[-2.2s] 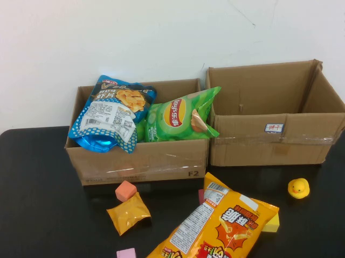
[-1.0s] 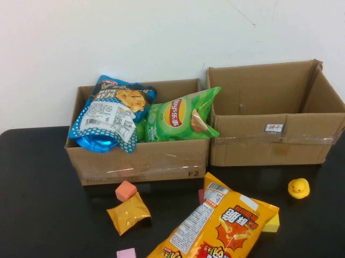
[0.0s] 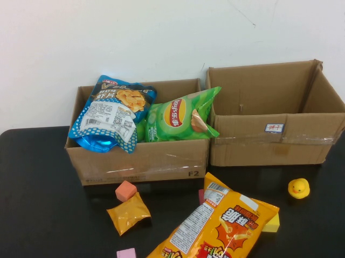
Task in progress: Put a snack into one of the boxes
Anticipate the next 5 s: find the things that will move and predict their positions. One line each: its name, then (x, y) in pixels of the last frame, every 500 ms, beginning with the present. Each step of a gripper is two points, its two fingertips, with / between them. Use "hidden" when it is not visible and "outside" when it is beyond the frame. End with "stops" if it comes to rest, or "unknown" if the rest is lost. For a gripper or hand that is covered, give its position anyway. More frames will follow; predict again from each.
small yellow snack packet: (129, 213) (129, 213) (129, 213) (129, 213) (129, 213) (129, 213) (129, 213) (132, 222) (140, 216) (193, 132) (248, 75)
robot's left gripper: outside outside outside outside (86, 229)/(86, 229) (111, 207)/(137, 220) (120, 205)/(146, 218) (127, 222)/(139, 229) (130, 230)/(136, 233) (197, 161)/(201, 160) (255, 47)/(261, 49)

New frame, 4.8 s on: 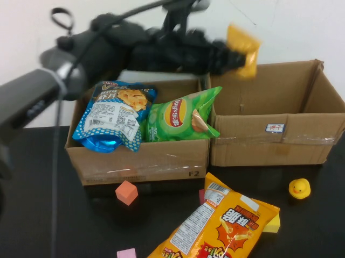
small yellow snack packet: (243, 51) (257, 112) (260, 121) stops
large orange snack bag: (214, 233) (214, 233) (214, 233) (214, 233) (214, 233) (214, 233) (212, 235) (206, 242) (201, 246) (199, 239) (198, 228)
robot's left gripper: (239, 59)/(244, 59) (247, 73)/(273, 81) (232, 68)/(234, 69) (129, 70)/(130, 70) (88, 134)/(88, 134) (62, 207)/(62, 207) (56, 207)/(57, 207) (56, 205)/(56, 206) (61, 199)/(61, 199) stops
robot's right gripper: outside outside outside outside (319, 228)/(340, 225) (250, 202)/(267, 205) (216, 219)/(236, 212) (225, 223)/(230, 221) (219, 233)/(247, 236) (209, 234)/(229, 239) (215, 229)/(215, 229)

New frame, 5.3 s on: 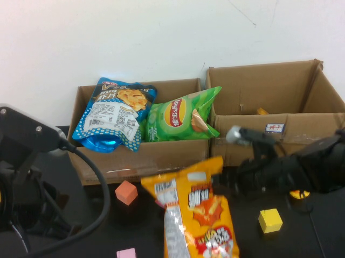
large orange snack bag: (197, 221) (197, 183) (180, 120) (151, 69) (141, 82) (145, 82) stops
robot's left gripper: (63, 200)/(63, 200) (64, 197)/(64, 197) (46, 195)/(46, 195) (11, 197)/(11, 197) (8, 202)/(8, 202) outside outside outside outside outside outside
robot's right gripper: (215, 192)/(215, 192) (215, 155)/(215, 155) (200, 77)/(200, 77) (161, 17)/(161, 17) (129, 54)/(144, 36) (129, 19)/outside outside (313, 24)/(313, 24) outside outside outside

